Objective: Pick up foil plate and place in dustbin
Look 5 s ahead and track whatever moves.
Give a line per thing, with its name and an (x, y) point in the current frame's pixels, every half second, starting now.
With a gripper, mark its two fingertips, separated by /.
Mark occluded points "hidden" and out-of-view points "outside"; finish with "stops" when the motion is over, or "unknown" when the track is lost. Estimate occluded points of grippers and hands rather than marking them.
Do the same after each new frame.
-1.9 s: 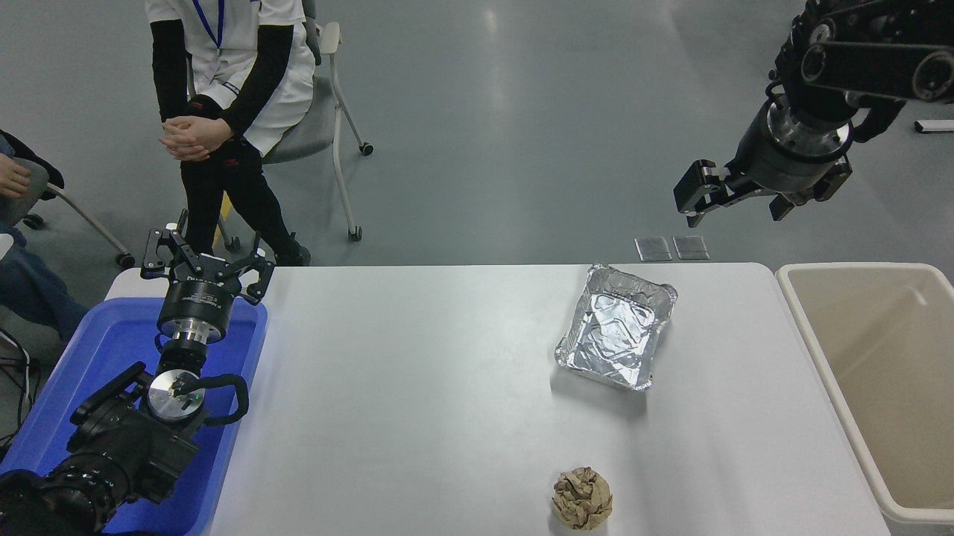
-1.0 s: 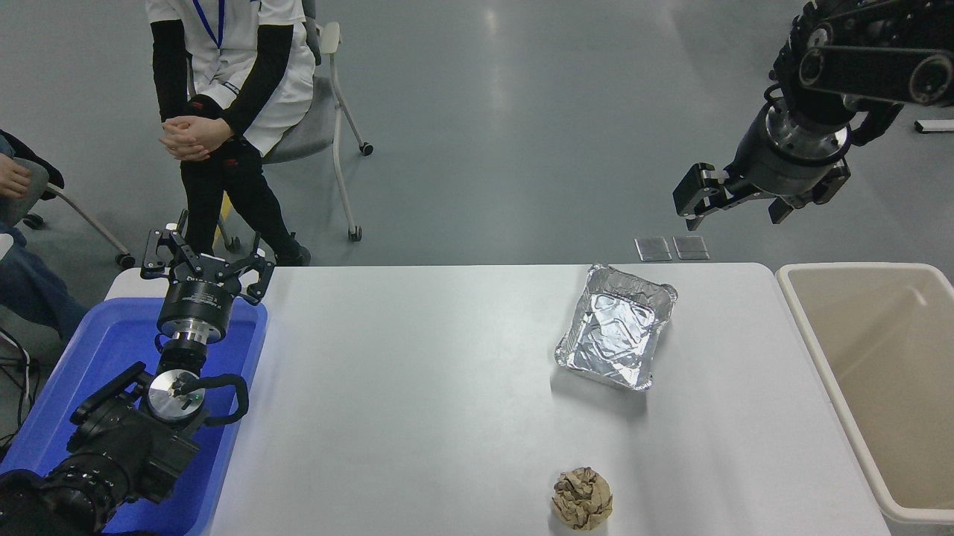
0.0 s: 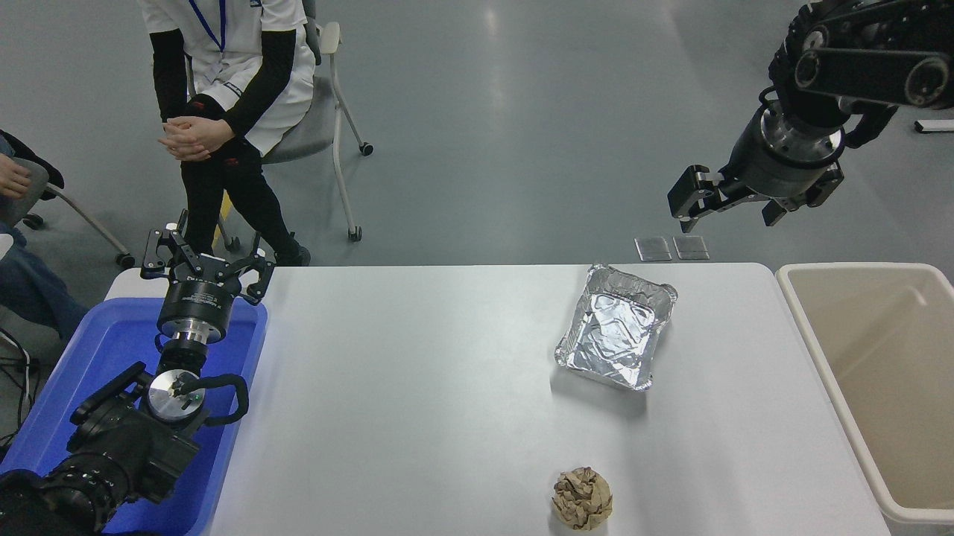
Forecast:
right gripper: (684, 231)/(769, 225) (669, 251)/(751, 247) (664, 282)/(742, 281) (643, 301)/(716, 313) (638, 300)/(726, 332) (628, 306)/(719, 357) (610, 327)/(695, 384) (613, 333)/(689, 400) (615, 341)/(654, 372) (613, 347)/(629, 356) (620, 331)/(635, 341)

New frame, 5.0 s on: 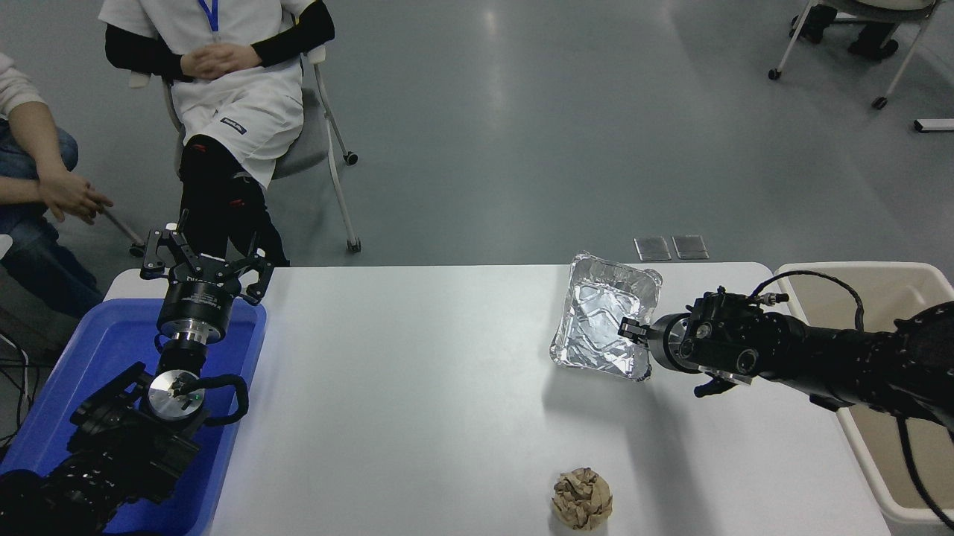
aluminium foil tray: (607, 317) (632, 330) (658, 272) (691, 178) (719, 138) (826, 152) (951, 222) hidden (953, 343) (947, 345) (938, 349)
right gripper: (620, 331)/(635, 341) (657, 328)/(670, 338) (693, 259)/(704, 271) (735, 171)/(743, 182) (766, 133)/(773, 145) (872, 154)/(879, 166) outside outside outside outside outside

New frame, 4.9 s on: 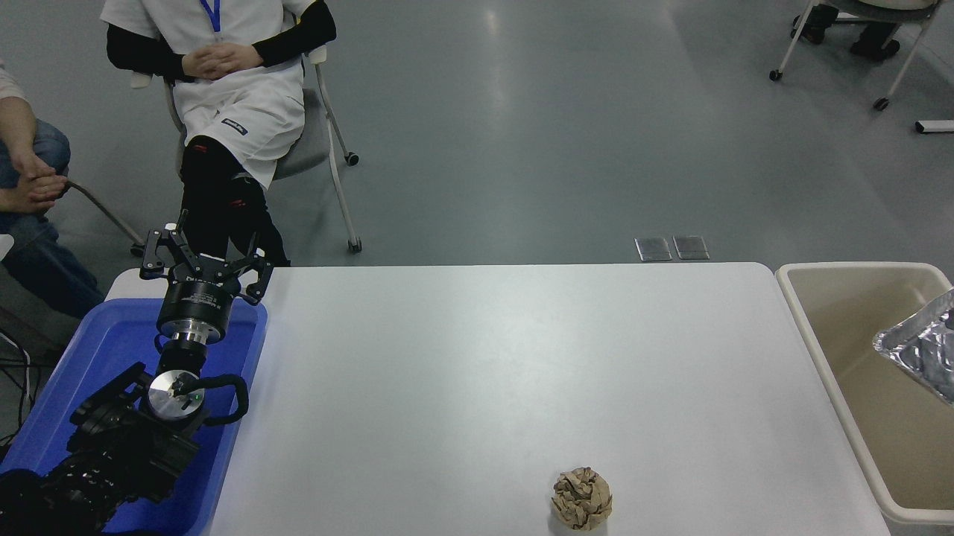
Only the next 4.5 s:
right gripper: outside (948, 406)/(952, 448) outside outside (920, 289)/(953, 325) (878, 289)/(936, 323) (826, 297)/(907, 317) (800, 274)/(889, 273) (754, 238)/(845, 224) (699, 229)/(784, 216)

